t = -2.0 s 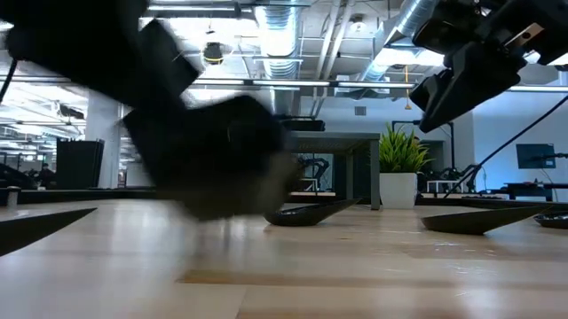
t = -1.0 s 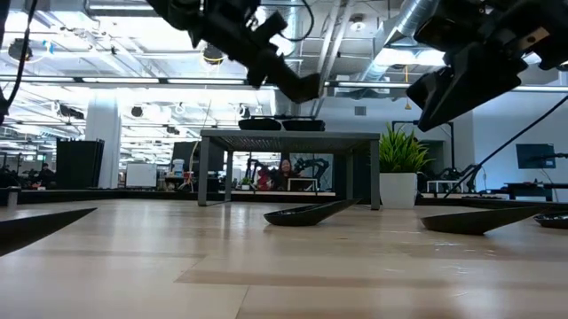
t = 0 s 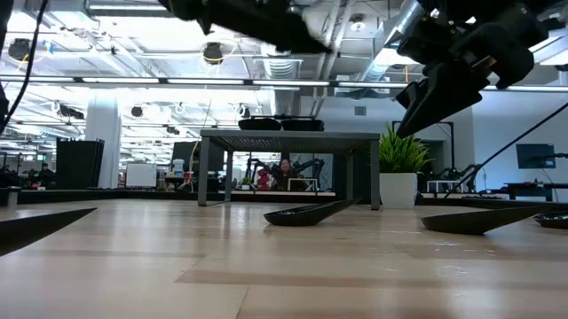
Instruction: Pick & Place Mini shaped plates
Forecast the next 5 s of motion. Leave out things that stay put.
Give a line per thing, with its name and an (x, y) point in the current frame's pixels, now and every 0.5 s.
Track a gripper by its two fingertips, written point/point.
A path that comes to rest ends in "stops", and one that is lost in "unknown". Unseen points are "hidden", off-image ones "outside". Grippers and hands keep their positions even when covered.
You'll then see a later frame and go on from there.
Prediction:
black square mini bowl: hidden hidden hidden hidden hidden hidden hidden hidden hidden (526, 179) (369, 72)
robot's left gripper: (332, 53)/(334, 54) outside outside (277, 37)/(270, 31) (286, 23)/(280, 16) (287, 21)/(281, 14) (288, 20)/(282, 13) (288, 19)/(283, 12) (288, 19)/(283, 11) (287, 11)/(282, 2) outside
robot's right gripper: (404, 132)/(397, 135) (412, 125)/(404, 130) (505, 49)/(484, 67) outside outside outside outside outside outside outside outside

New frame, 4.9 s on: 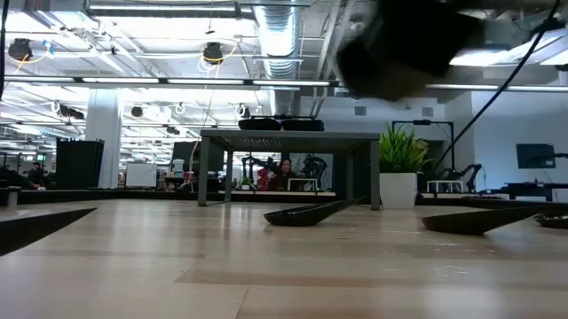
black square mini bowl: (382, 71) (318, 75) (314, 99) (305, 118) (303, 123) stops
black teardrop mini plate: (559, 219) (559, 219) (559, 219) (559, 219) (559, 219) (559, 219) (559, 219) (559, 219) (559, 219) (537, 189) (414, 107)
robot's left gripper: outside outside outside outside outside outside outside stops
robot's right gripper: (448, 29)/(447, 29) (307, 55)/(307, 55) (307, 95)/(307, 95) (305, 107)/(306, 106) (326, 71)/(324, 69) (459, 36)/(444, 44) outside/(548, 158) outside outside outside (392, 89)/(392, 89)

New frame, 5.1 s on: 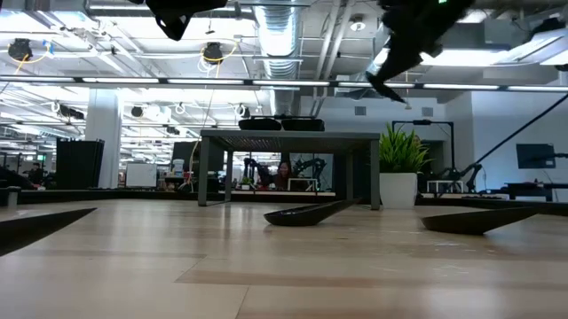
black teardrop mini plate: (384, 89) (357, 118) (342, 128) (344, 131) (344, 131) (344, 131) hidden hidden hidden hidden (344, 131)
black teardrop mini plate: (308, 214) (308, 214) (308, 214) (308, 214) (308, 214) (308, 214) (308, 214) (308, 214) (310, 214) (328, 169) (357, 96)
robot's left gripper: (226, 0)/outside (225, 1)/outside (223, 9)/outside (220, 16)/(214, 5) (221, 14)/(215, 2) (222, 11)/outside (222, 10)/outside (222, 10)/outside (222, 10)/outside (223, 8)/outside (224, 5)/outside
robot's right gripper: (376, 83)/(376, 83) (348, 115)/(348, 115) (334, 131)/(334, 131) (340, 127)/(343, 125) (389, 70)/(386, 74) (368, 143)/(359, 142) (312, 202)/(307, 197) (319, 209)/(313, 204) (322, 222)/(316, 217) (320, 221)/(319, 220) (361, 104)/(361, 104)

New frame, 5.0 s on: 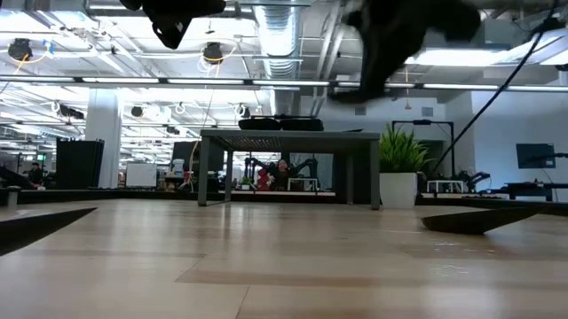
black teardrop mini plate: (357, 96) (357, 85) (346, 126) (342, 126) (344, 130) stops
black teardrop mini plate: (475, 221) (475, 221) (475, 221) (475, 221) (475, 221) (475, 221) (474, 221) (472, 221) (426, 151) (368, 65) (348, 105)
robot's left gripper: (224, 5)/outside (225, 2)/outside (225, 2)/outside (225, 2)/outside (225, 2)/outside (225, 2)/outside outside outside stops
robot's right gripper: (361, 104)/(361, 104) (351, 94)/(351, 94) (342, 129)/(342, 129) (337, 126)/(337, 125) (354, 122)/(352, 120) (456, 124)/(449, 129) (478, 203)/(470, 202) (461, 231)/(457, 226) (465, 154)/(464, 154) (368, 68)/(368, 68) (341, 115)/(341, 115)

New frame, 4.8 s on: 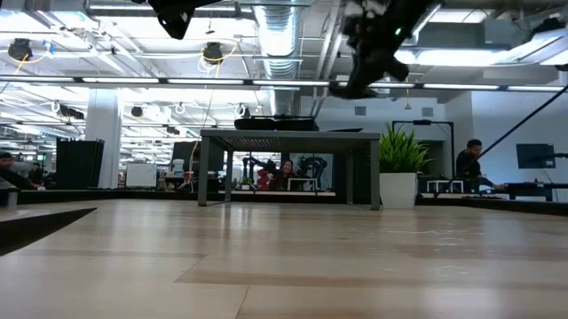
black teardrop mini plate: (352, 92) (342, 125) (345, 129) stops
black teardrop mini plate: (20, 232) (20, 232) (20, 232) (20, 232) (19, 233) (15, 236) (9, 233) (3, 227) stops
robot's right gripper: (345, 94)/(345, 94) (334, 128)/(334, 127) (335, 126)/(334, 123) (378, 72)/(375, 74) outside (464, 36)/(451, 40) (442, 92)/(431, 92) (410, 83)/(401, 85) (341, 39)/(336, 43) (337, 118)/(329, 118) (343, 89)/(330, 95)

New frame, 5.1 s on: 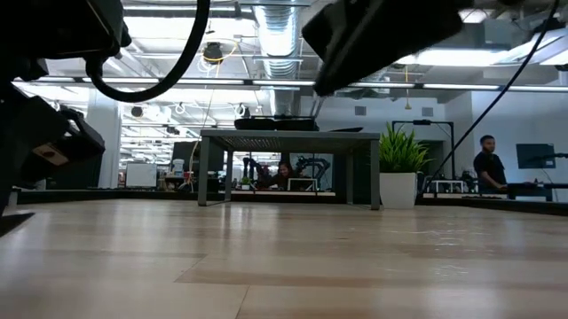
black teardrop mini plate: (3, 227) (3, 228) (93, 201) (205, 168) (296, 140) (305, 129) (310, 124) (312, 123) (321, 134) (366, 144) (383, 119)
robot's left gripper: outside outside (128, 208)/(127, 208) (279, 173)/(279, 172) (293, 147)/(293, 146) (299, 138)/(300, 137) (306, 131)/(307, 130) (308, 132)/(308, 131) (311, 133)/(314, 126) (309, 137)/(312, 130) (313, 93)/(316, 85)
robot's right gripper: (336, 83)/(324, 89) (317, 68)/(306, 75) (313, 44)/(301, 52) (319, 31)/(301, 38) (317, 72)/(291, 79) (322, 107)/(305, 109) (320, 125)/(308, 126) (316, 122)/(313, 123) (318, 126)/(318, 126) (371, 152)/(370, 152) (385, 119)/(384, 119)

